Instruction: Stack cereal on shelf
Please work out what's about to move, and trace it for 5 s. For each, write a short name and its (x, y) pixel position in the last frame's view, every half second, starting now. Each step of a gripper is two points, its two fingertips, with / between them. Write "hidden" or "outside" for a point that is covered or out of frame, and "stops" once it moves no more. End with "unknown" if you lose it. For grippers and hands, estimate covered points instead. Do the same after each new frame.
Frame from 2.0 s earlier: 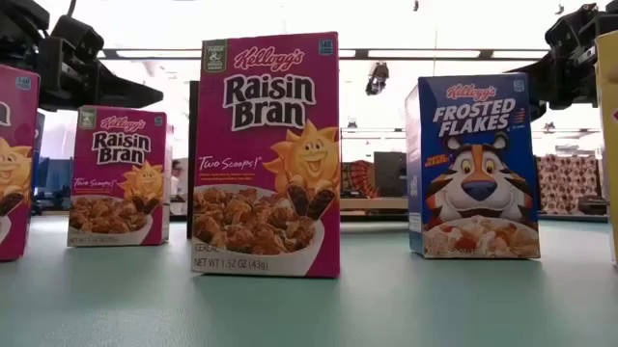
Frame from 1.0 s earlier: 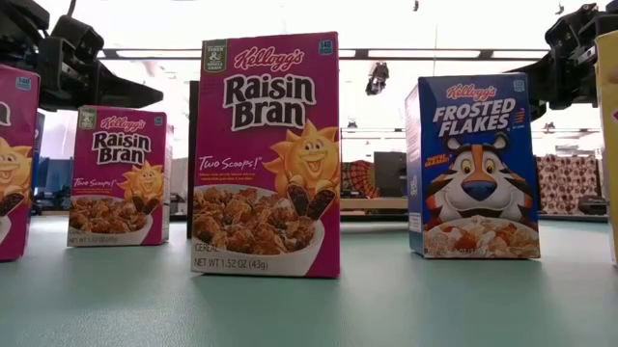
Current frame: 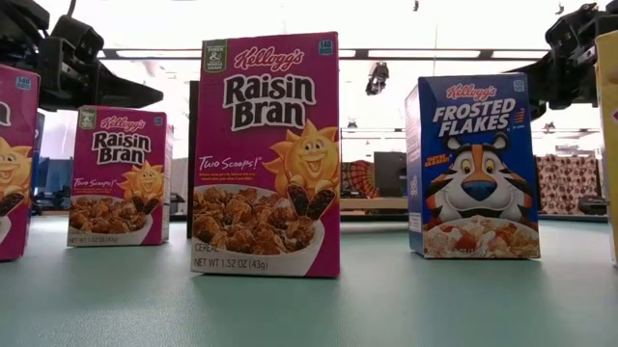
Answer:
robot's left gripper: (164, 98)/(164, 98) outside outside (182, 16)/(182, 16) (132, 3)/(132, 3) (133, 31)/(133, 31) (134, 83)/(123, 73) (137, 108)/(124, 105) (134, 136)/(122, 137) (132, 145)/(123, 145) (139, 127)/(130, 126)
robot's right gripper: (486, 95)/(485, 95) (477, 47)/(477, 49) (452, 40)/(452, 41) (450, 37)/(451, 38) (464, 29)/(463, 31) (461, 6)/(461, 8) stops

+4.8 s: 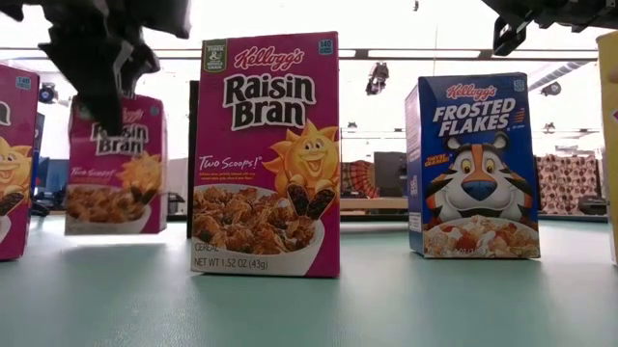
purple Raisin Bran box: (117, 165) (126, 176) (126, 176) (127, 169) (137, 96) (201, 23) (259, 1) (276, 2) hidden hidden hidden
robot's left gripper: (129, 132)/(122, 131) (139, 136)/(126, 137) (138, 137)/(126, 139) (138, 131)/(128, 132) (145, 67)/(135, 59) outside outside (281, 46)/(285, 42) (279, 109)/(281, 106) (272, 101)/(274, 98) (259, 132)/(261, 130)

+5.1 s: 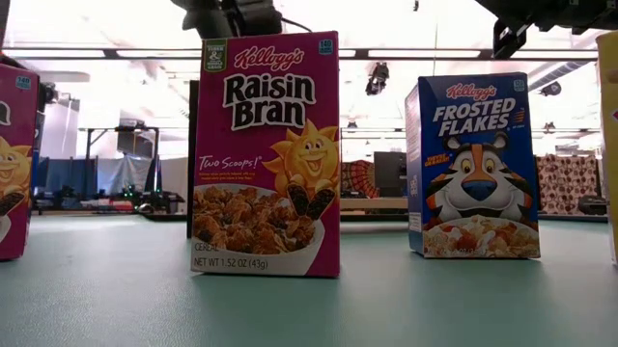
robot's left gripper: (258, 137)/(260, 136) (249, 144)/(251, 143) (242, 145)/(243, 143) (238, 145)/(240, 144) (239, 129)/(241, 127) (266, 65)/(271, 55) outside (198, 57)/(182, 31) (171, 74)/(154, 62) (196, 57)/(185, 63) (187, 56)/(189, 57)
robot's right gripper: (461, 7)/(461, 9) (461, 7)/(461, 9) (461, 7)/(461, 9) (461, 7)/(461, 9) (460, 10)/(459, 11) (457, 14)/(457, 15) (456, 17)/(455, 18) (456, 17)/(455, 18) (453, 2)/(453, 3) (414, 15)/(414, 16) (359, 11)/(359, 12)

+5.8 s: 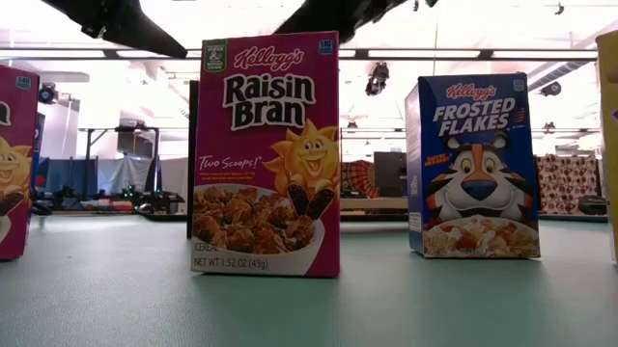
robot's right gripper: (264, 47)/(264, 48) (262, 82)/(261, 83) (257, 68)/(255, 78) (295, 85)/(281, 90) (283, 73)/(271, 78) (281, 73)/(268, 81) (285, 113)/(269, 115) (291, 87)/(276, 94) (291, 94)/(274, 101) (291, 116)/(275, 119) (290, 120)/(272, 122)

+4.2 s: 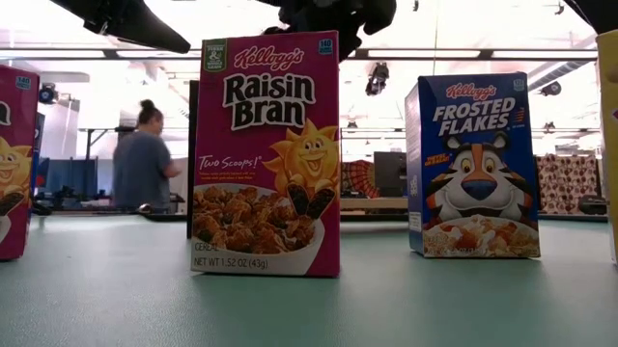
yellow Corn Pops box: hidden hidden hidden hidden hidden (311, 66) (356, 133) (368, 146) (380, 159) (381, 163) (382, 166)
robot's right gripper: (291, 100)/(274, 107) (285, 114)/(271, 117) (298, 142)/(277, 141) (293, 147)/(278, 146) (296, 135)/(283, 135) (323, 59)/(316, 64) (367, 119)/(363, 119) (385, 141)/(382, 140) (387, 143)/(383, 142) (390, 151)/(386, 150) (393, 152)/(388, 150)

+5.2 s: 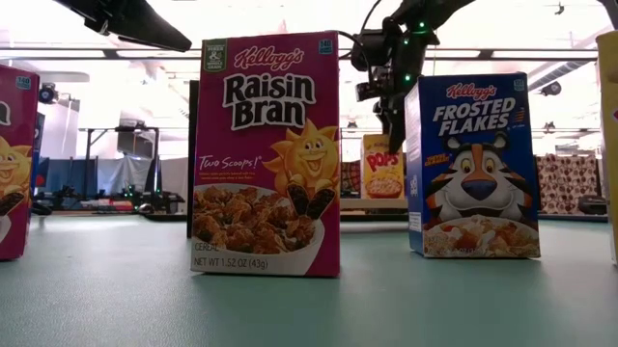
robot's right gripper: (394, 152)/(388, 149) (394, 148)/(389, 145) (393, 121)/(392, 120) (356, 110)/(361, 111) (358, 137)/(358, 137) (363, 140)/(363, 140) (360, 136)/(360, 136) (369, 132)/(369, 132) (372, 134)/(372, 134) (371, 118)/(371, 118) (410, 139)/(410, 139)

